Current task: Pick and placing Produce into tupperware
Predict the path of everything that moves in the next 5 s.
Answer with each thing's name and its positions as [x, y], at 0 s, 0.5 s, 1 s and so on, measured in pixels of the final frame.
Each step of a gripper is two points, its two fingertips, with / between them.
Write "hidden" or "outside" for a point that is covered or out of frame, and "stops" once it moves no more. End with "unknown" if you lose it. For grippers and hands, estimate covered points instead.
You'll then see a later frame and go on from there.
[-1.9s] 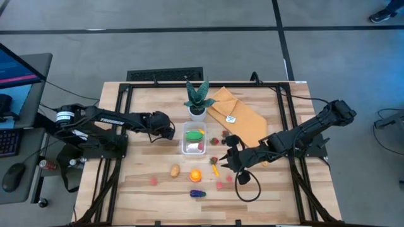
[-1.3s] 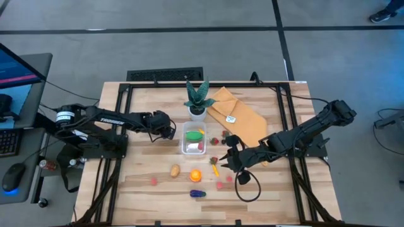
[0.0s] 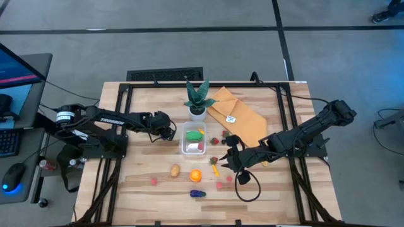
purple toy grapes: hidden hidden hidden hidden [186, 133] [189, 135] [192, 136] [193, 139] [193, 143] stops
robot's left gripper: [164, 128]/[170, 132] [165, 129]/[171, 133] [170, 127]/[175, 132] [181, 126]/[186, 132] [189, 128]/[192, 137] [193, 130]/[194, 139] [197, 133]/[198, 142] [199, 136]/[200, 145] [199, 134]/[200, 143] [199, 132]/[200, 144] [195, 135]/[195, 148]

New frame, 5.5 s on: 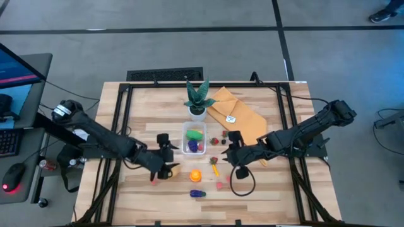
robot's left gripper: [179, 149]/[179, 163] [159, 145]/[162, 158] [150, 135]/[155, 146] [151, 131]/[156, 142] stops
robot's right gripper: [223, 159]/[222, 154] [230, 149]/[231, 145] [232, 131]/[234, 128] [227, 125]/[229, 122] [216, 130]/[217, 127] [220, 128]/[226, 121] [222, 131]/[228, 125] [222, 133]/[228, 127] stops

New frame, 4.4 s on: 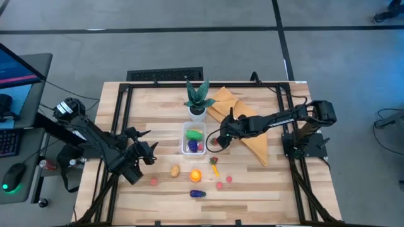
robot's right gripper: [223, 134]/[228, 128] [223, 135]/[229, 129] [223, 135]/[229, 129] [224, 136]/[228, 132] [224, 137]/[228, 132] [223, 136]/[227, 132] [224, 135]/[227, 131] [224, 135]/[227, 131] [223, 135]/[227, 131] [219, 136]/[222, 131] [212, 138]/[215, 132]

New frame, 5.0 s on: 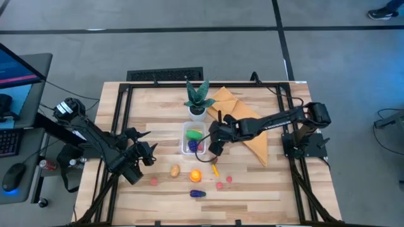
red toy strawberry: hidden [206, 137] [202, 138] [199, 141] stops
robot's left gripper: [151, 132]/[157, 143] [151, 132]/[157, 143] [151, 132]/[157, 143] [151, 132]/[157, 143] [151, 132]/[157, 143] [151, 132]/[157, 143] [153, 134]/[158, 146] [168, 153]/[170, 166] [171, 159]/[176, 168] [168, 156]/[175, 163] [172, 165]/[179, 172]
robot's right gripper: [212, 138]/[215, 132] [206, 140]/[208, 134] [202, 141]/[204, 136] [199, 143]/[201, 138] [199, 141]/[201, 136] [198, 146]/[200, 139] [197, 148]/[199, 138] [218, 140]/[221, 129] [239, 125]/[245, 117] [245, 124]/[252, 117] [251, 125]/[258, 117]

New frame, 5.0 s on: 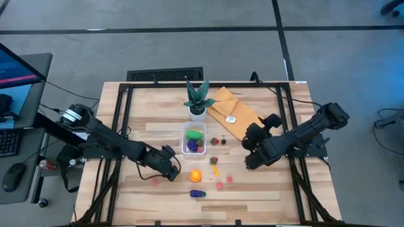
robot's left gripper: [172, 165]/[179, 172] [174, 168]/[180, 176] [172, 162]/[179, 172] [170, 162]/[177, 171] [171, 163]/[176, 169] [171, 163]/[176, 169] [172, 161]/[176, 168] [183, 150]/[186, 159] [188, 130]/[190, 139] [199, 121]/[200, 130] [202, 126]/[202, 134]
robot's right gripper: [251, 125]/[258, 117] [250, 131]/[258, 123] stops

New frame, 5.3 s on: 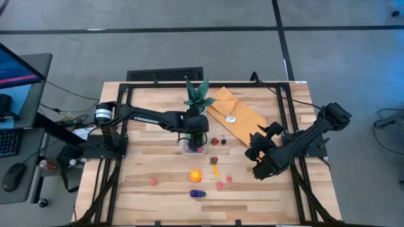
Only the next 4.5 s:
robot's left gripper: [201, 125]/[202, 133] [199, 123]/[199, 133] [194, 123]/[194, 135] [194, 133]/[193, 146] [174, 136]/[177, 150] [156, 148]/[162, 161] [151, 146]/[157, 158] stops
robot's right gripper: [250, 133]/[257, 126] [250, 133]/[257, 126] [250, 134]/[257, 126] [250, 134]/[257, 126] [249, 136]/[256, 128] [234, 147]/[237, 137] [227, 149]/[229, 140] [224, 147]/[226, 138] stops

